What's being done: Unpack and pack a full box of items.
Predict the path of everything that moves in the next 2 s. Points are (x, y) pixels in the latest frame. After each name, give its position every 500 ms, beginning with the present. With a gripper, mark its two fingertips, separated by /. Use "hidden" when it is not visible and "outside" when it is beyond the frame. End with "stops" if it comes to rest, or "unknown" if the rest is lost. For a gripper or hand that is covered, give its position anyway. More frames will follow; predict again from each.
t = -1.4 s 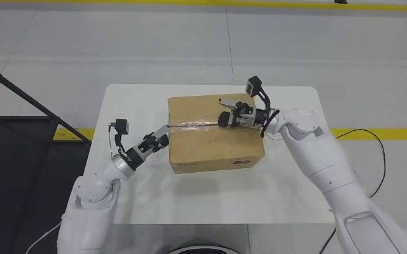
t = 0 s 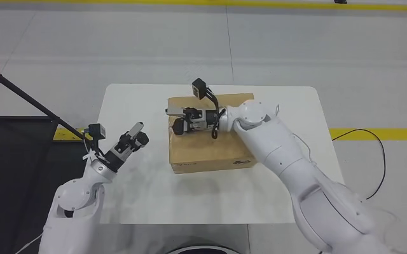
robot's left gripper: (143, 135)/(140, 123) (147, 133)/(145, 121) (148, 132)/(145, 119) (152, 131)/(149, 119) (155, 128)/(154, 117)
robot's right gripper: (167, 110)/(175, 128) (186, 108)/(189, 125) (206, 109)/(212, 124) (242, 105)/(242, 122) (270, 103)/(262, 122)

